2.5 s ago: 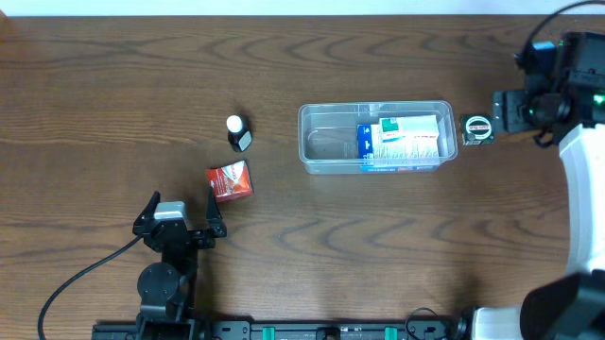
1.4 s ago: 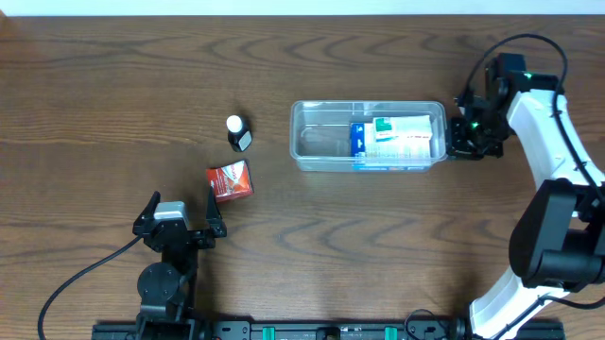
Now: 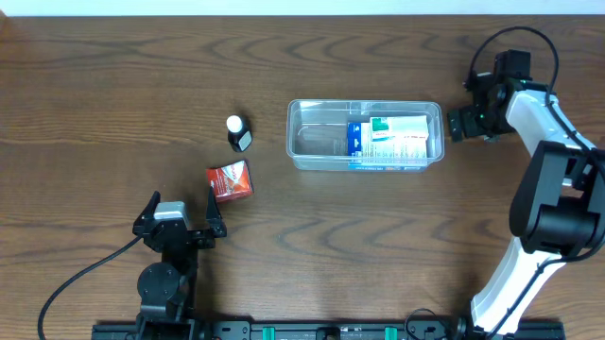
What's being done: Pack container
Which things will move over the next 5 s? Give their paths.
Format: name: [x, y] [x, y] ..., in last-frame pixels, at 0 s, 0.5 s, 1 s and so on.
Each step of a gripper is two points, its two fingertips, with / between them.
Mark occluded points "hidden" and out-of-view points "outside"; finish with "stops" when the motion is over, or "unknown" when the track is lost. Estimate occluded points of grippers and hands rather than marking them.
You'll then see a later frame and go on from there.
small dark green box with round white label: [482, 128] [473, 132] [475, 132] [479, 133] [448, 133] [418, 133] [408, 139] [412, 148] [415, 156] stops
robot's right gripper: [452, 131]/[493, 125] [452, 132]/[488, 127] [460, 135]/[480, 132] [477, 121]/[502, 122] [431, 114]/[455, 115] [389, 127]/[413, 127] [393, 139]/[416, 139] [397, 147]/[421, 147] [400, 154]/[423, 154] [399, 154]/[425, 154] [395, 155]/[430, 154]

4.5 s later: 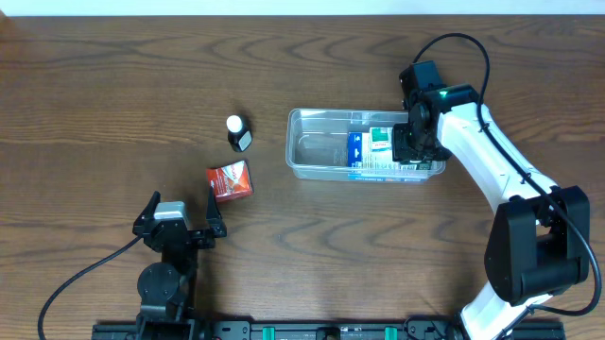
robot's left gripper: [159, 194]/[209, 189] [159, 194]/[209, 189] [159, 194]/[209, 189] [159, 194]/[209, 189] [159, 194]/[209, 189] [159, 194]/[209, 189] [165, 194]/[215, 192] [174, 164]/[225, 165] [207, 165]/[251, 166] [191, 176]/[236, 169] [203, 182]/[245, 172]
robot's right gripper: [399, 154]/[425, 154] [395, 155]/[430, 154] [399, 144]/[434, 142] [477, 119]/[526, 130] [527, 128]/[577, 148] stops

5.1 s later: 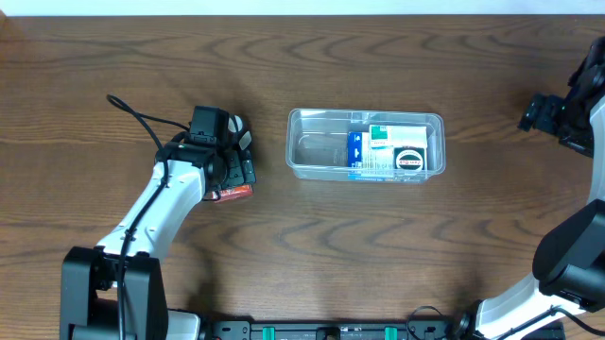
red medicine box: [230, 180] [230, 180] [230, 180] [230, 181] [236, 184] [244, 186] [251, 188] stops
robot's left gripper: [202, 181]/[244, 172] [218, 172]/[221, 172] [198, 152]/[198, 152] [198, 158]/[199, 158] [207, 177]/[208, 177] [210, 187]/[211, 187] [220, 203]/[221, 203] [229, 205]/[230, 204] [210, 179]/[232, 174] [231, 179]/[269, 181] [218, 179]/[260, 178]

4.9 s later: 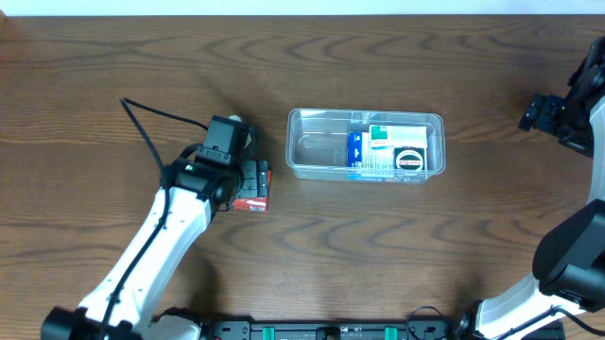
red medicine box: [252, 189] [252, 189] [252, 189] [250, 189] [248, 189] [246, 189] [247, 180] [265, 134] [310, 122] [335, 132] [333, 142]
robot's left gripper: [219, 179]/[260, 178] [227, 182]/[270, 183] [230, 186]/[272, 190] [232, 184]/[273, 188] [233, 190]/[272, 192] [239, 191]/[266, 192] [231, 183]/[260, 184] [241, 128]/[273, 125] [294, 117]/[325, 116] [329, 121]/[359, 124] [321, 131]/[349, 134]

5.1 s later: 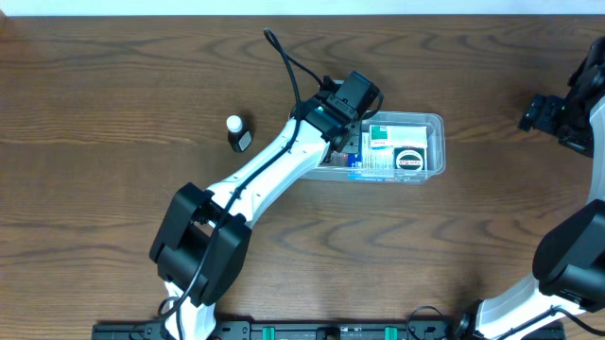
robot's left gripper: [320, 133]/[347, 136] [321, 136]/[348, 138] [320, 141]/[347, 142] [319, 140]/[345, 141] [318, 143]/[344, 144] [316, 144]/[347, 146] [317, 145]/[348, 146] [318, 145]/[348, 146] [291, 107]/[326, 107] [196, 98]/[244, 95] [209, 102]/[246, 108]

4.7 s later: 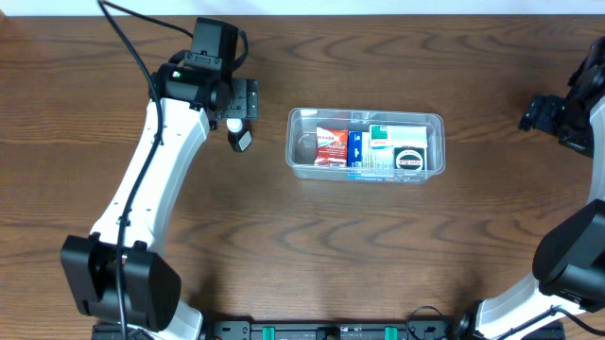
robot's left gripper: [198, 98]/[243, 101] [215, 106]/[248, 113] [220, 113]/[251, 120] [222, 118]/[250, 124] [224, 120]/[249, 125] [224, 120]/[248, 125] [222, 121]/[246, 126] [224, 121]/[244, 126] [222, 121]/[246, 126] [222, 122]/[246, 128] [227, 127]/[242, 130]

